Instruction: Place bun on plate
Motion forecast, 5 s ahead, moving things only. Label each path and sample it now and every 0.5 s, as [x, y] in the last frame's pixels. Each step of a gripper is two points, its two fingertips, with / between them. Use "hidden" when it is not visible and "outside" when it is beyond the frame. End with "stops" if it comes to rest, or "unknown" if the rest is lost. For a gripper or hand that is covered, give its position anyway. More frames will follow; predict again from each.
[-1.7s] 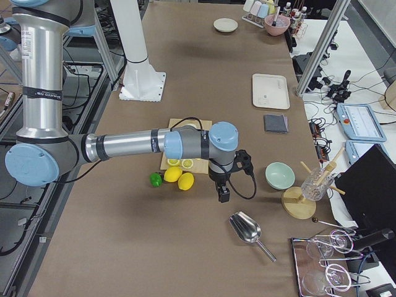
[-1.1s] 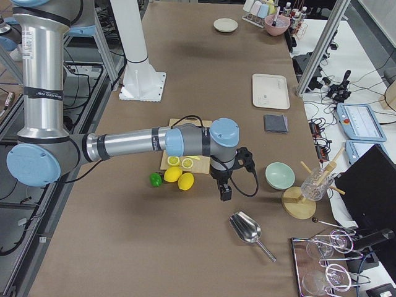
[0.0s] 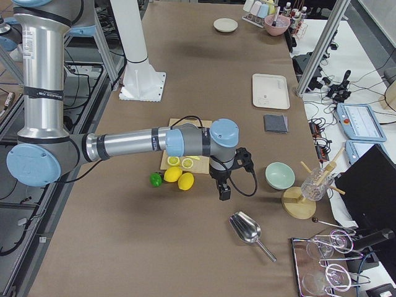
robot's left gripper: outside/[222, 2] outside/[221, 3] outside/[219, 3] outside/[219, 3] outside/[219, 5] [224, 4]/[222, 10] [224, 10]/[222, 15] [222, 14]/[220, 19] [220, 17]/[219, 21] stops
robot's right gripper: [215, 178]/[222, 198] [214, 179]/[221, 198] [213, 179]/[221, 199] [211, 178]/[218, 198] [210, 175]/[218, 195] [209, 173]/[218, 193] [208, 170]/[216, 190] [208, 168]/[215, 188] stops

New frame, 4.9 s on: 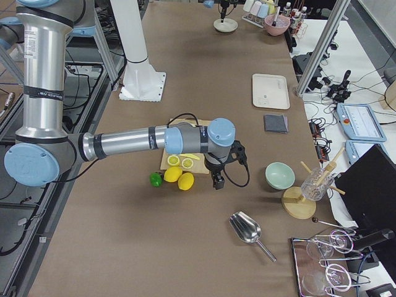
round cream plate: [225, 25] [227, 27] [229, 29] [230, 40] [229, 61] [223, 76] [216, 87] stops
pale bun: hidden hidden hidden hidden [191, 128] [191, 128] [191, 128] [191, 128] [195, 121] [200, 114] [207, 101]
robot's left gripper: [220, 19]/[219, 23] [221, 21]/[221, 21] [227, 20]/[227, 21] [228, 31]/[228, 31] [224, 53]/[224, 54] [216, 71]/[216, 71] [211, 78]/[211, 78] [210, 79]/[210, 79] [210, 78]/[211, 79] [214, 67]/[217, 72] [217, 54]/[218, 60]
robot's right gripper: [208, 166]/[215, 186] [208, 164]/[216, 184] [209, 157]/[215, 176] [208, 135]/[213, 152] [204, 120]/[207, 134] [195, 119]/[196, 132] [192, 120]/[192, 132] [192, 123]/[192, 133] [192, 125]/[192, 129] [201, 113]/[202, 115] [216, 94]/[216, 96]

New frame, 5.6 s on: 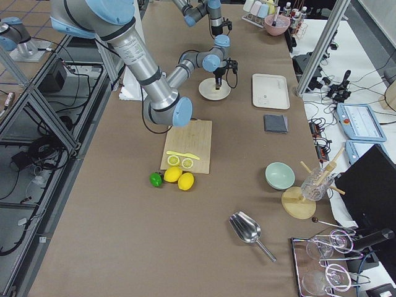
robot's left gripper: [216, 48]/[217, 53] [218, 45]/[218, 50] [218, 45]/[218, 50] [218, 45]/[218, 50] [224, 33]/[223, 39] [224, 12]/[222, 18] [218, 8]/[216, 13] [217, 7]/[216, 12] [216, 3]/[215, 8] stops
robot's right gripper: [217, 88]/[217, 90] [214, 88]/[214, 90] [213, 87]/[213, 92] [215, 83]/[216, 92] [228, 94]/[231, 105] [231, 128]/[237, 142] [224, 162]/[232, 179] [214, 177]/[222, 195] [214, 186]/[221, 205] stops

